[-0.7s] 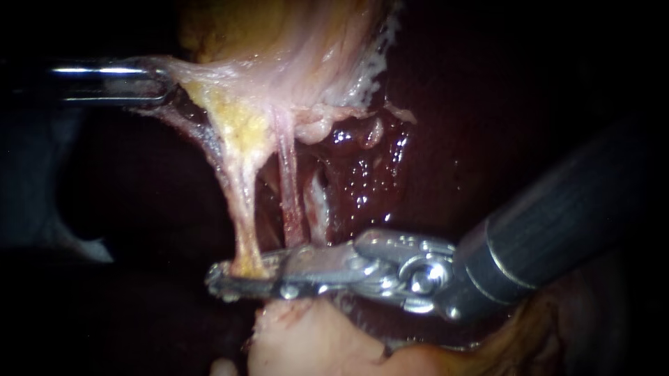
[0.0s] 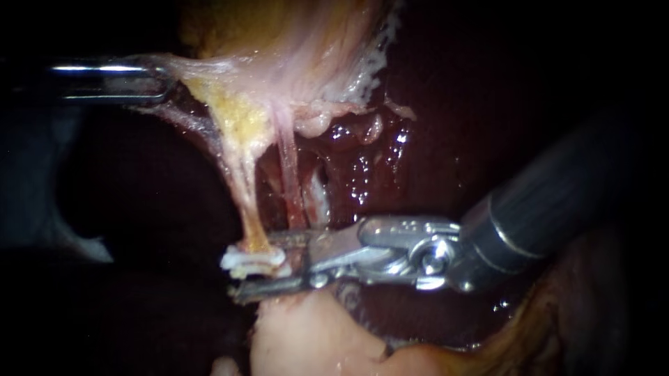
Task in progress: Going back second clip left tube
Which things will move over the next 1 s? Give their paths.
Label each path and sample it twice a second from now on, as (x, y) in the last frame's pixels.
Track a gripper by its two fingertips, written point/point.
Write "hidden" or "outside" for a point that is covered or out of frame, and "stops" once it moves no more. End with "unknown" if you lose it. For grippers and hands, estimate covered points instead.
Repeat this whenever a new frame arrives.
right gripper: (237, 247)/(232, 295) (306, 222)/(302, 284) (396, 184)/(395, 252)

